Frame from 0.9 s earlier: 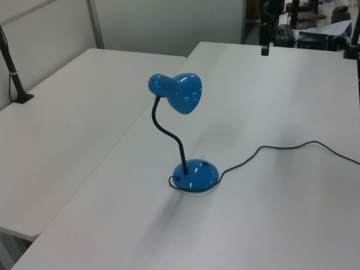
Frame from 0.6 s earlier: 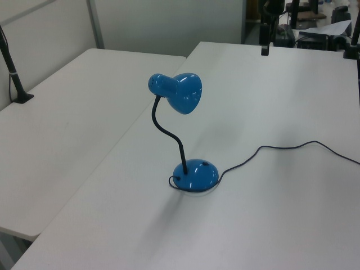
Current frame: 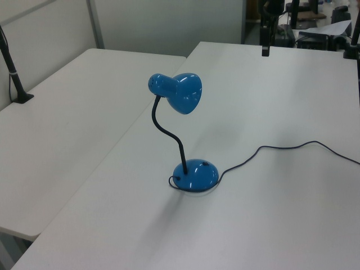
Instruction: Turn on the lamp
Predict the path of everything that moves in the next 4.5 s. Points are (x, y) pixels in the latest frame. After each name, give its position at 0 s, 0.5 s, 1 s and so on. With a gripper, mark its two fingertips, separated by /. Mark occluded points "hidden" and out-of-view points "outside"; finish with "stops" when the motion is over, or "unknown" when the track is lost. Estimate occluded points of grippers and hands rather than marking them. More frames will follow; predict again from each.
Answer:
gripper: (271, 46)/(265, 56) (267, 55)/(267, 55) (254, 75)/(254, 75) (228, 127)/(229, 127) (211, 151)/(211, 151) (202, 164)/(202, 164) (200, 163)/(200, 163) (229, 128)/(229, 128) (259, 71)/(258, 72) (272, 51)/(267, 61)

